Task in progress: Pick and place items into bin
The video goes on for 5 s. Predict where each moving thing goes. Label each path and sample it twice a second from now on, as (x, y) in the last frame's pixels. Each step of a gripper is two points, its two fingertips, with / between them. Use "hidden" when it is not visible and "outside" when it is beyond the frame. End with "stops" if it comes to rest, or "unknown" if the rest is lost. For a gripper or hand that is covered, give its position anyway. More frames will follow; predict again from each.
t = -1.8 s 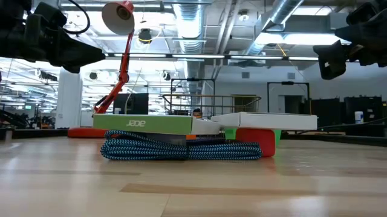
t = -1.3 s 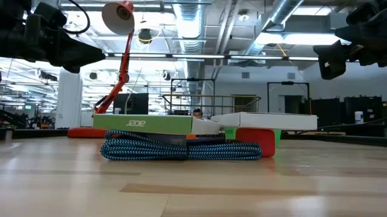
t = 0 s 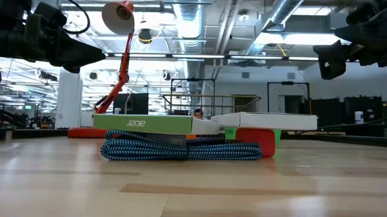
robot's right gripper: (333, 35)/(314, 50) (333, 36)/(314, 50) (324, 42)/(308, 52) (319, 42)/(305, 53) (304, 41)/(299, 58) (318, 44)/(313, 67) (326, 82)/(331, 106) (336, 82)/(347, 111) (323, 83)/(335, 112) (319, 92)/(336, 123) (312, 101)/(334, 137)

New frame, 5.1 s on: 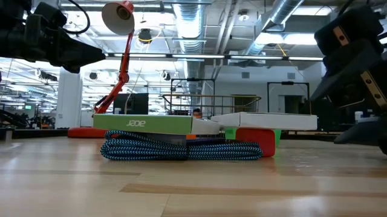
white flat cardboard box: (265, 121) (265, 121) (265, 121) (265, 121) (265, 121) (265, 121) (265, 121) (265, 120) (266, 120) (267, 114) (260, 93)
pink block: (255, 142) (255, 142) (255, 142) (255, 142) (255, 142) (255, 142) (255, 142) (255, 142) (259, 142) (265, 142) (265, 142)
robot's right gripper: (312, 105)/(336, 142) (302, 106)/(325, 143) (289, 101)/(310, 137) (289, 100)/(310, 137) (289, 99)/(310, 136) (282, 107)/(304, 144) (275, 104)/(297, 143) (280, 109)/(296, 137) (286, 116)/(294, 131) (287, 117)/(292, 127) (275, 91)/(278, 101)

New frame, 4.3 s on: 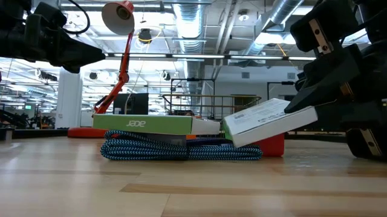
white flat cardboard box: (270, 122) (263, 101) (258, 84) (259, 81) (256, 93) (254, 101) (253, 102) (251, 106) (249, 110) (247, 110) (245, 119)
robot's right gripper: (288, 118)/(293, 129) (285, 112)/(288, 121) (273, 79)/(276, 88) (271, 69)/(274, 75) (267, 91)/(270, 96) (263, 95)/(266, 100) (263, 94)/(266, 99) (262, 94)/(266, 101) (258, 97)/(263, 104) (254, 96)/(258, 103) (254, 96)/(261, 107)

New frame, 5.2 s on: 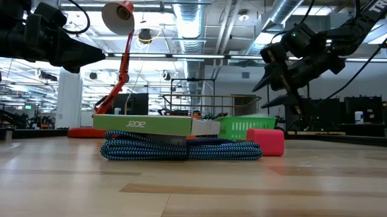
robot's left gripper: (105, 57)/(102, 53) (105, 57)/(102, 53) (105, 57)/(102, 53) (105, 57)/(102, 53) (105, 57)/(102, 53) (104, 50)/(101, 45) (96, 42)/(87, 32) (98, 51)/(86, 42) (107, 41)/(93, 34) outside outside
robot's right gripper: (252, 93)/(260, 107) (255, 88)/(264, 105) (262, 77)/(268, 94) (274, 69)/(280, 80) (275, 69)/(281, 78) (274, 74)/(279, 83) (274, 74)/(279, 83) (274, 74)/(280, 84) (272, 66)/(277, 77) (278, 36)/(265, 35) (223, 70)/(220, 54)

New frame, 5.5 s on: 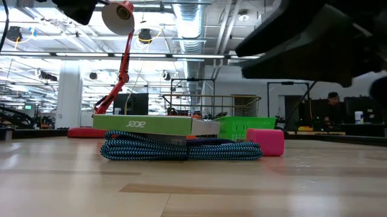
robot's left gripper: outside outside outside (95, 3)/outside (95, 5)/outside stops
robot's right gripper: (246, 71)/(240, 54) (252, 90)/(244, 72) (257, 111)/(246, 92) (265, 89)/(253, 70) (254, 121)/(245, 91) (229, 132)/(221, 103) (218, 135)/(212, 108) (209, 136)/(204, 110) (208, 141)/(201, 110) (202, 148)/(193, 116) (196, 149)/(188, 117)

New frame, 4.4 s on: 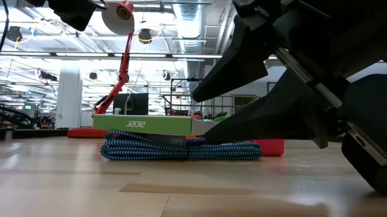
green Acer box: (157, 125) (157, 125) (157, 125) (157, 125) (158, 122) (166, 119) (171, 109) (176, 99) (182, 83) (193, 43) (196, 31)
robot's left gripper: (94, 6)/outside (94, 7)/outside (94, 7)/outside (93, 9)/outside (93, 9)/outside (93, 9)/outside (93, 9)/outside (93, 10)/outside (92, 13)/(77, 1) stops
robot's right gripper: (203, 149)/(194, 115) (197, 149)/(189, 117) (194, 151)/(186, 121) (192, 156)/(184, 127) (190, 149)/(185, 132) (189, 145)/(186, 135) (187, 135)/(185, 125) (182, 113)/(181, 106) (185, 84)/(185, 77) (196, 32)/(196, 29) (198, 27)/(199, 24)

